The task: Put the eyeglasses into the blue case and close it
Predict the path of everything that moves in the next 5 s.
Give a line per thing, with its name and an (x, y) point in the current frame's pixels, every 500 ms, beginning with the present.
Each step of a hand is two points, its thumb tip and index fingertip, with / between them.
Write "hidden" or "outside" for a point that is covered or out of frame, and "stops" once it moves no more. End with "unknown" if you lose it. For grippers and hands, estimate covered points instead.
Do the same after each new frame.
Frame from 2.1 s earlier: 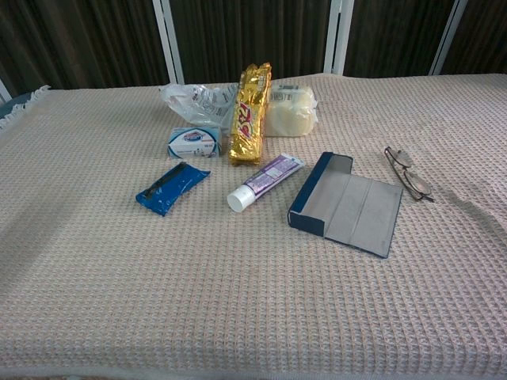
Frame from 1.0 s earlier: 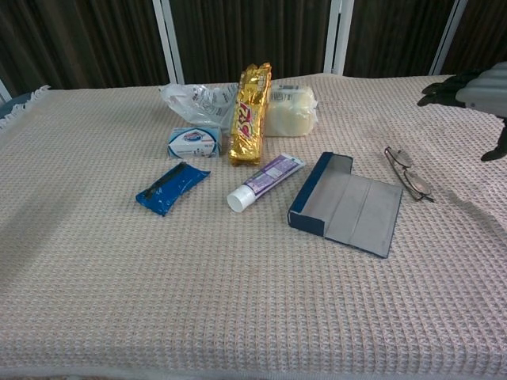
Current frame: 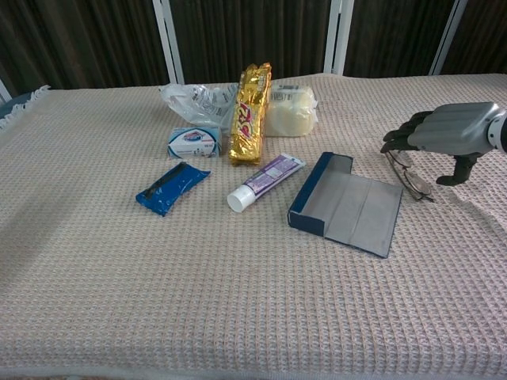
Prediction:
thin-framed eyeglasses: (409, 173) (420, 178) (430, 182) (431, 183) (434, 185) (441, 185) (446, 186) (432, 177) (394, 183) (355, 192) (344, 198)
silver robot hand: (438, 181)/(383, 150) (470, 189)/(408, 154) (485, 194)/(427, 161) (459, 193)/(420, 168) (446, 193)/(427, 176) (449, 190)/(437, 177) (448, 184)/(443, 178) (435, 174)/(431, 169) (396, 179)/(392, 174) (356, 187)/(353, 184) (351, 195)/(335, 184)

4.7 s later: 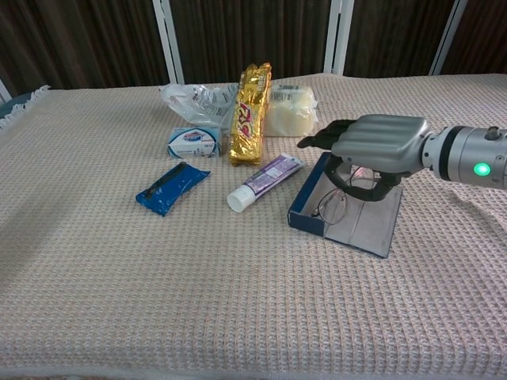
thin-framed eyeglasses: (346, 196) (342, 199) (340, 202) (339, 201) (335, 200) (332, 200) (328, 198) (327, 197) (322, 196) (318, 195) (318, 195)
silver robot hand: (349, 190)/(345, 187) (352, 198)/(329, 181) (361, 201)/(315, 165) (364, 200)/(302, 149) (347, 203)/(302, 167) (334, 199)/(309, 176) (325, 197)/(313, 176) (321, 195)/(313, 173) (317, 189)/(307, 168) (335, 183)/(305, 151) (384, 203)/(343, 165)

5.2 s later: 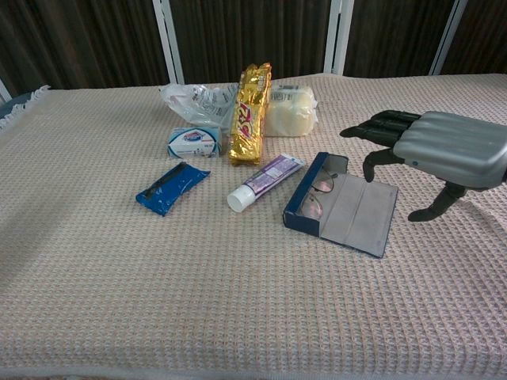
thin-framed eyeglasses: (318, 195) (318, 195) (318, 195) (315, 194) (310, 192) (298, 188) (289, 184) (292, 184) (307, 186) (368, 214) (366, 215)
blue eyeglass case: (341, 206) (341, 206) (341, 206) (339, 204) (334, 203) (319, 195) (304, 187) (303, 188) (315, 186) (378, 213) (376, 213)
silver robot hand: (410, 218)/(369, 180) (408, 226)/(380, 198) (394, 225)/(372, 210) (390, 220)/(364, 203) (384, 219)/(357, 199) (369, 206)/(345, 184) (347, 192)/(326, 172) (336, 192)/(329, 184) (349, 188)/(345, 183) (415, 218)/(410, 214) (398, 204)/(389, 195)

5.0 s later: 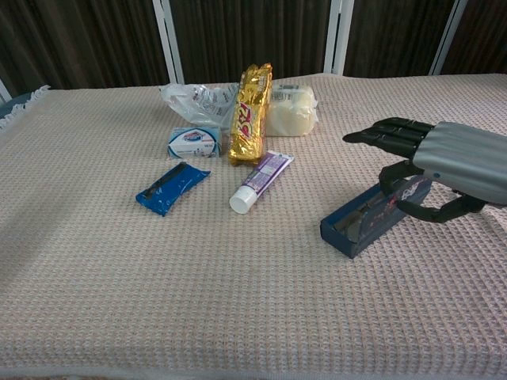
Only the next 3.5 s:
thin-framed eyeglasses: (366, 215) (355, 213) hidden hidden hidden hidden hidden hidden
blue eyeglass case: (376, 213) (361, 209) (358, 210) (358, 211) (358, 211) (358, 210) (356, 208) (353, 206)
silver robot hand: (398, 204)/(389, 195) (376, 197)/(365, 186) (363, 183)/(349, 183) (377, 195)/(337, 167) (397, 215)/(340, 173) (391, 221)/(341, 190) (383, 212)/(337, 181) (393, 208)/(329, 154)

